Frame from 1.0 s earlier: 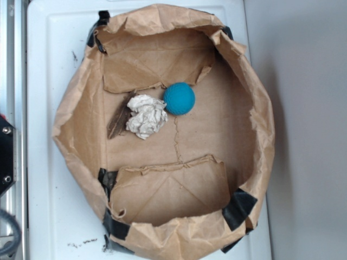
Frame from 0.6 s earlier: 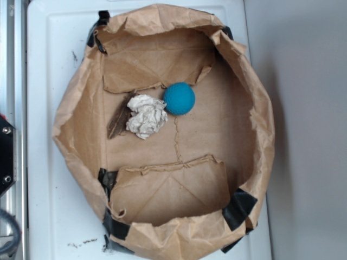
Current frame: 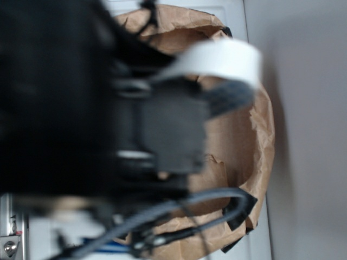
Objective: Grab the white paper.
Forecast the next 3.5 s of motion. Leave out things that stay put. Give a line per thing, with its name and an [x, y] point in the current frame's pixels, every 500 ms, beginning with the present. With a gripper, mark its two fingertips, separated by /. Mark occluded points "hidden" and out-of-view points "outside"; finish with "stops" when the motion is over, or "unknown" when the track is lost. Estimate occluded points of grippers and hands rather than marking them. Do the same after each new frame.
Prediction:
robot's right gripper: [127, 136]/[139, 217] [172, 138]/[181, 208] [177, 137]/[187, 201] [171, 107]/[172, 160] [155, 88]/[154, 141] [154, 99]/[153, 150] [159, 116]/[161, 158] [161, 121]/[163, 154]

